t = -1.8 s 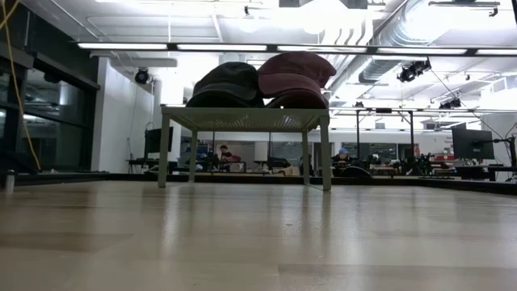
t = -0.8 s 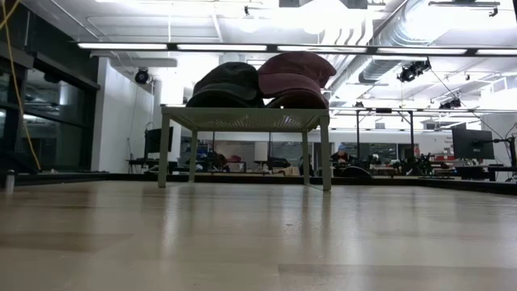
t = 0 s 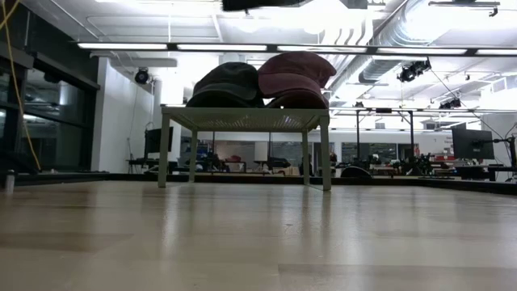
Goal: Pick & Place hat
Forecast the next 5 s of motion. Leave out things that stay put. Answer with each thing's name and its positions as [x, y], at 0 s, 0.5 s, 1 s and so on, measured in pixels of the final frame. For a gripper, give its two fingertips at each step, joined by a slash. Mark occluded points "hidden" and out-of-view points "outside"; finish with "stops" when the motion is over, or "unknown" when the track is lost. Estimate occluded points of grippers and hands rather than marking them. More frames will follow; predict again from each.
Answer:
dark gray baseball cap: [260, 1] hidden hidden hidden hidden hidden [247, 1] [244, 1] [233, 0] [226, 6] [220, 15]

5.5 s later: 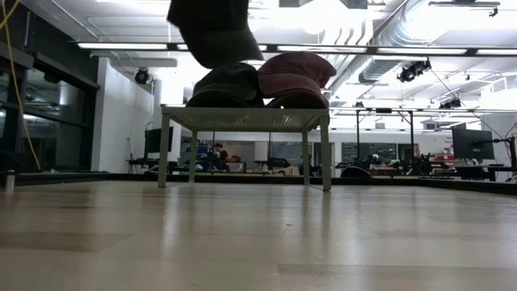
dark gray baseball cap: [213, 23] [215, 34] [215, 40] [220, 49] [221, 60] [223, 64] stops
robot's left gripper: outside outside outside [222, 15]/[222, 14] [226, 48]/[226, 48] [228, 64]/[228, 64] [228, 62]/[230, 59] [218, 42]/[222, 38] [210, 24]/[215, 13] [226, 8]/outside [223, 26]/[227, 7]
robot's right gripper: outside outside outside outside outside outside outside outside outside outside outside/[316, 14]

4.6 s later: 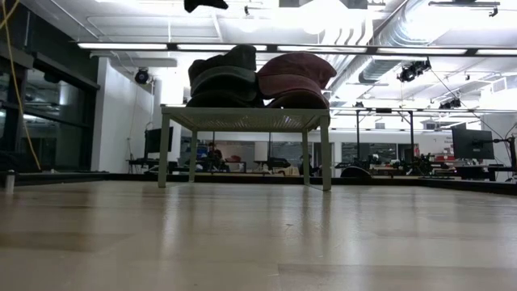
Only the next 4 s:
robot's left gripper: [227, 8]/outside [219, 32]/[223, 12] [209, 43]/[212, 23] [187, 55]/[188, 35] [160, 72]/[159, 53] [148, 64]/[143, 43] [143, 72]/[139, 51] [143, 80]/[139, 60] [143, 81]/[139, 60]
robot's right gripper: outside [329, 3]/[328, 17] [395, 7]/[389, 24] [416, 21]/[409, 38] [417, 9]/[410, 27] [416, 17]/[409, 33] [412, 22]/[402, 38] [405, 70]/[398, 81] [404, 72]/[398, 82]

